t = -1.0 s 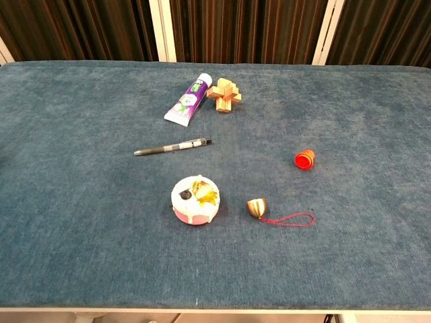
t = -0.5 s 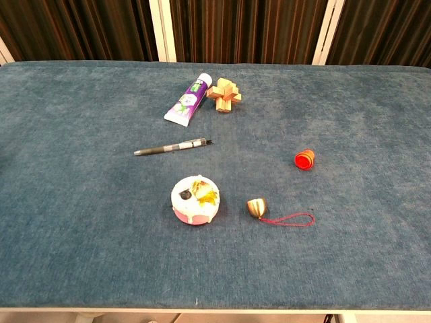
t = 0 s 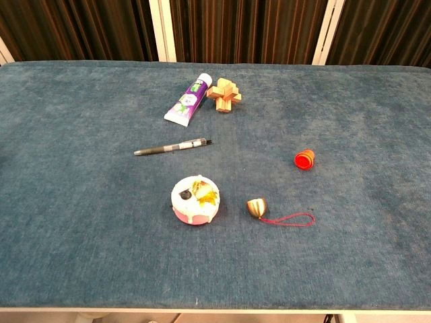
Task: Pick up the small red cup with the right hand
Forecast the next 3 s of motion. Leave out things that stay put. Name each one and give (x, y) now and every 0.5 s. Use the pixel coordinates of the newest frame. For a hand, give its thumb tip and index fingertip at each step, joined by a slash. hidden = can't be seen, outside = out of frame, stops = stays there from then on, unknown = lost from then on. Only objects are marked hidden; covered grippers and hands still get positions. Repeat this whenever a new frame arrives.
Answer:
small red cup: (304, 159) (304, 159) (304, 159) (304, 159) (305, 158) (298, 139) (275, 93)
right robot hand: outside (383, 148)/(353, 111) (328, 164)/(306, 138) (315, 167)/(300, 146) (307, 169)/(294, 151) (299, 150)/(290, 133) (276, 106)/(266, 84)

